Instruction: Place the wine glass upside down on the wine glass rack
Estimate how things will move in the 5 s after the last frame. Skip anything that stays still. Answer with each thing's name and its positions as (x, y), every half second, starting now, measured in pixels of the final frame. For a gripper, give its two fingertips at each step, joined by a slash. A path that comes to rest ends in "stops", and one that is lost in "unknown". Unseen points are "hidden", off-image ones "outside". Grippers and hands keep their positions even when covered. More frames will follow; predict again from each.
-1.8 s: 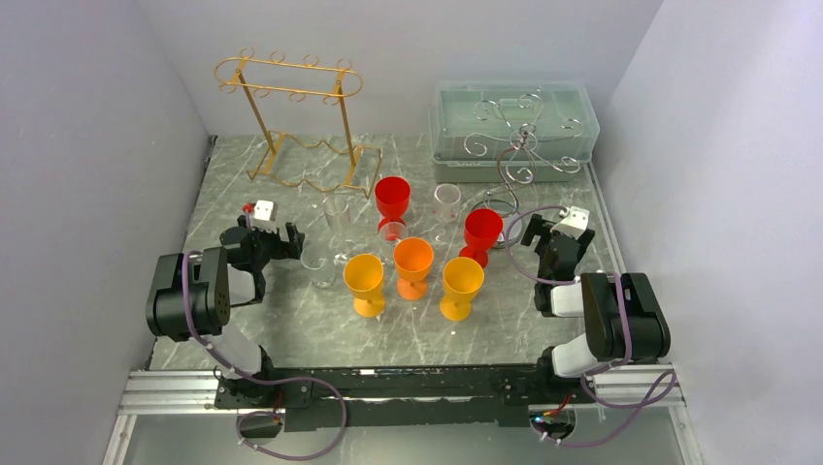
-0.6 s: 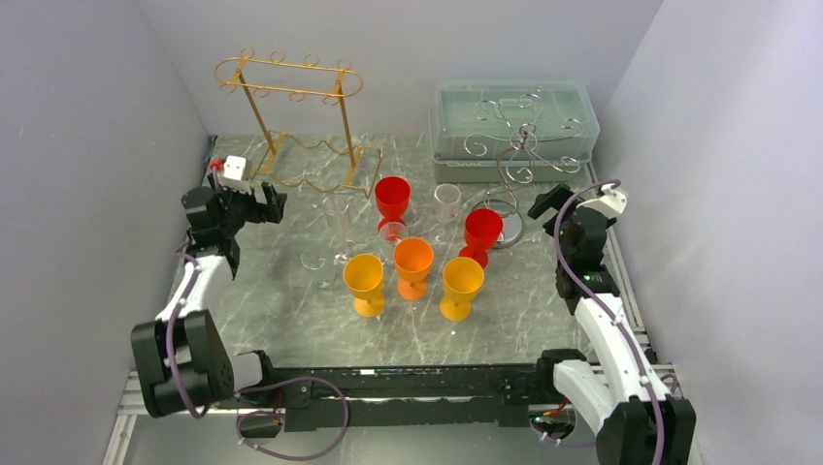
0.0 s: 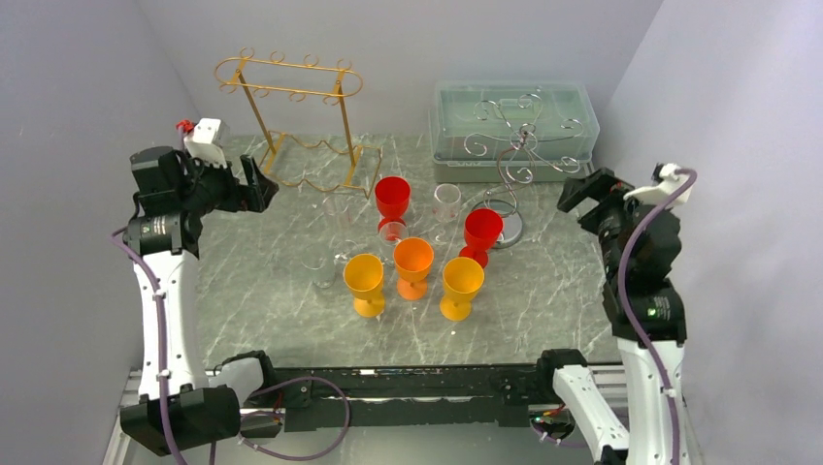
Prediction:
silver wire glass rack: (516, 168) (516, 168) (516, 168) (516, 173) (530, 181) stops
robot's left gripper: (239, 182)/(277, 187) (250, 211)/(284, 211) (250, 216)/(285, 216) (253, 213)/(287, 216) (256, 211)/(288, 215) (257, 211)/(290, 215) (259, 212)/(290, 216) (259, 219)/(290, 221) (256, 221)/(288, 224) stops
robot's right gripper: (569, 178)/(608, 198) (559, 152)/(594, 170) (562, 155)/(580, 168) (559, 168)/(566, 174) (572, 185)/(579, 193) (579, 172)/(598, 193) (585, 162)/(616, 187) (483, 158)/(520, 164) (389, 216)/(415, 206) (390, 230)/(409, 221) (397, 238)/(414, 231)

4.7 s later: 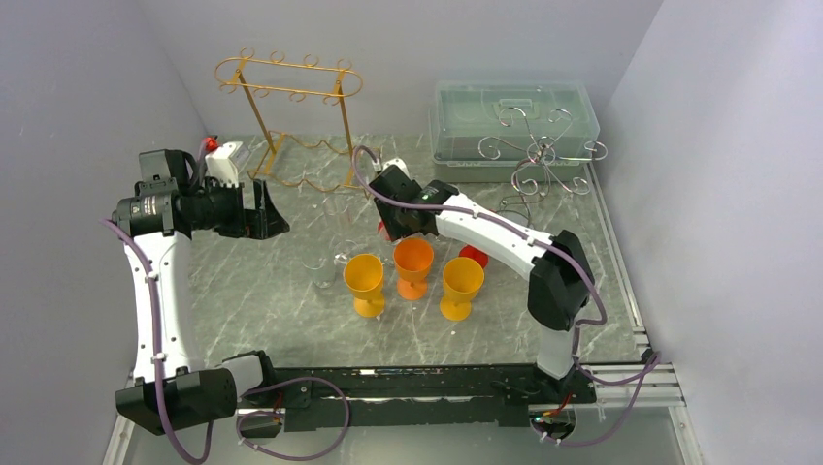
clear wine glass: (393, 241) (393, 241) (393, 241) (393, 241) (393, 241) (393, 241) (386, 234) (365, 213) (342, 213) (318, 220) (306, 224)
robot's left gripper: (256, 223)/(288, 227) (259, 225)/(290, 230) (259, 226)/(290, 232) (260, 226)/(291, 233) (260, 228)/(291, 235) (261, 228)/(292, 236) (264, 227)/(294, 235) (288, 212)/(311, 225) (302, 225)/(317, 234) (307, 229)/(314, 234) (303, 231)/(305, 233)
robot's right gripper: (397, 232)/(414, 224) (396, 231)/(412, 224) (391, 230)/(414, 222) (392, 215)/(413, 208) (394, 222)/(411, 215) (406, 242)/(418, 237) (407, 229)/(410, 228) (380, 184)/(384, 182) (348, 205)/(352, 203) (331, 209)/(335, 207) (321, 217)/(334, 210)

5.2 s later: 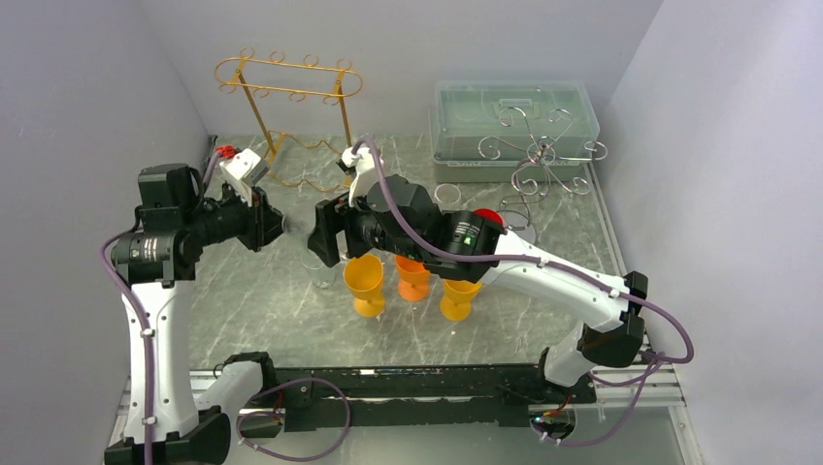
clear wine glass: (300, 226) (304, 233) (304, 230) (321, 225) (420, 225) (510, 225) (523, 223) (527, 214) (524, 205) (517, 199) (512, 195)
robot's left gripper: (292, 221)/(295, 223) (281, 206)/(283, 208) (279, 201)/(281, 204) (280, 204)/(281, 207) (274, 187)/(296, 225) (282, 187)/(305, 223) (286, 190)/(308, 224) (286, 192)/(308, 225) (286, 197)/(308, 230) (286, 202)/(308, 235) (287, 206)/(308, 239)
robot's right gripper: (307, 240)/(340, 221) (337, 254)/(372, 226) (295, 260)/(327, 229) (294, 266)/(315, 246) (391, 255)/(415, 233) (485, 245)/(513, 233) (507, 241)/(539, 236) (517, 222)/(550, 222) (514, 215)/(545, 213) (504, 211)/(534, 207) (495, 209)/(524, 201)

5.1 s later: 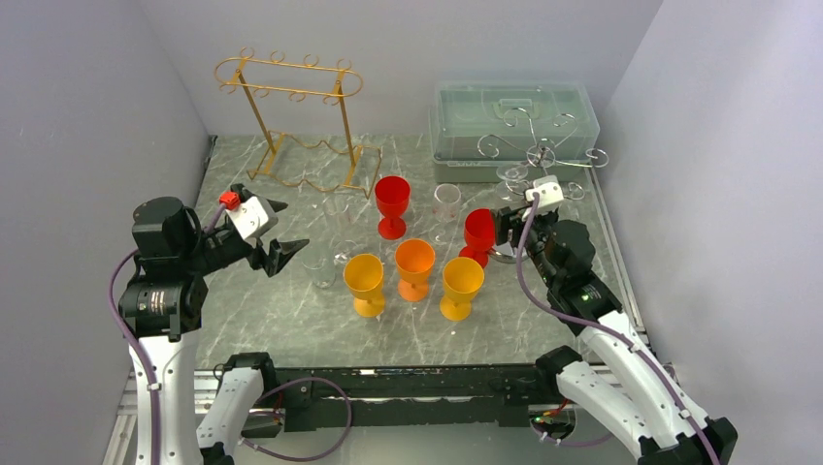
robot's right gripper: (494, 209)/(524, 200) (493, 217)/(522, 205) (493, 216)/(522, 204) (502, 215)/(532, 207) (503, 216)/(533, 210) (502, 215)/(531, 211) (503, 216)/(532, 212) (502, 221)/(535, 216) (493, 224)/(533, 217) (531, 207)/(576, 200) (520, 140)/(560, 139)

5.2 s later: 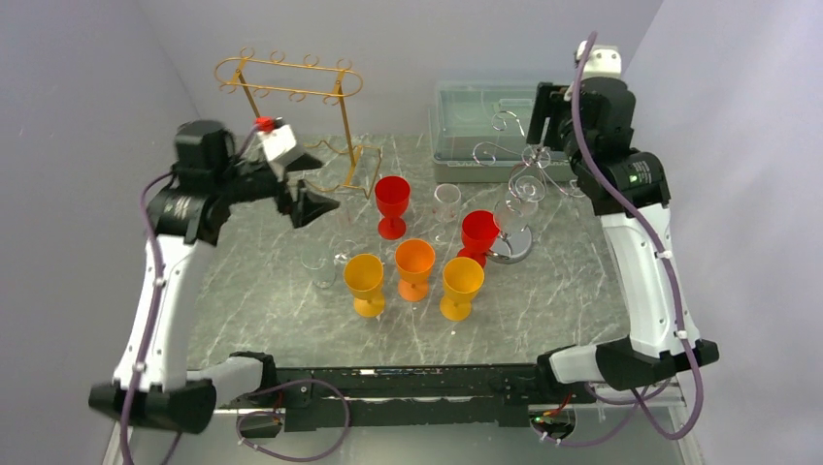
clear wine glass: (517, 207) (517, 207) (517, 207) (517, 208) (515, 205) (512, 202) (508, 199) (504, 195) (503, 194) hidden hidden
robot's left gripper: (322, 166)/(339, 204) (434, 145)/(438, 190) (464, 134)/(469, 175) (480, 127)/(485, 169) (481, 125)/(488, 165) (481, 118)/(489, 156) (484, 114)/(492, 151) (478, 108)/(488, 148) (429, 96)/(445, 139) (508, 154)/(510, 210) (569, 178)/(565, 230)
robot's right gripper: (537, 120)/(576, 122) (598, 114)/(614, 121) (600, 130)/(610, 136) (594, 137)/(598, 139) (600, 145)/(603, 147) (607, 156)/(609, 158) (610, 167)/(612, 168) (612, 169)/(616, 171) (616, 146)/(635, 157) (599, 122)/(621, 135) (587, 115)/(610, 126)

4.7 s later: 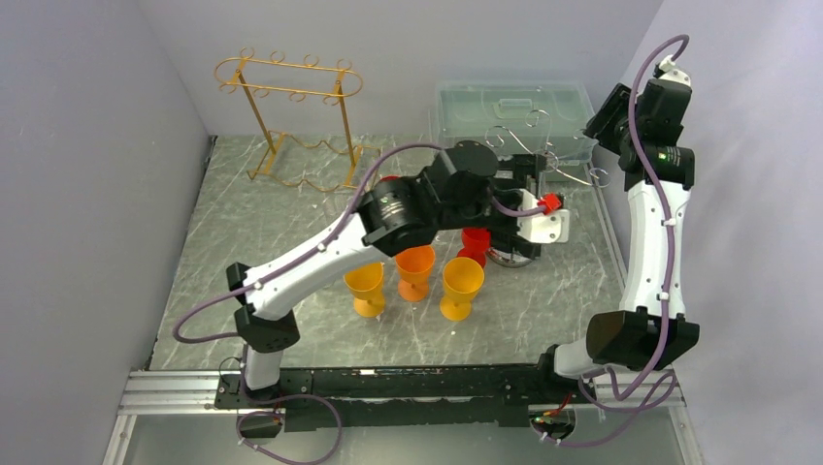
robot's left gripper: (539, 172)/(536, 227) (582, 179)/(579, 230) (582, 166)/(584, 214) (552, 158)/(557, 204) (543, 158)/(548, 204) (520, 141)/(528, 186) (512, 147)/(522, 193) (425, 138)/(441, 193) (313, 155)/(341, 197) (312, 178)/(335, 222) (316, 187)/(337, 232)
robot's right gripper: (591, 123)/(614, 135) (580, 118)/(602, 128) (572, 126)/(589, 134) (579, 131)/(595, 139) (589, 140)/(604, 149) (600, 153)/(613, 161) (597, 142)/(621, 156) (567, 129)/(598, 141) (457, 233)/(486, 227) (476, 286)/(497, 282) (479, 273)/(495, 273)

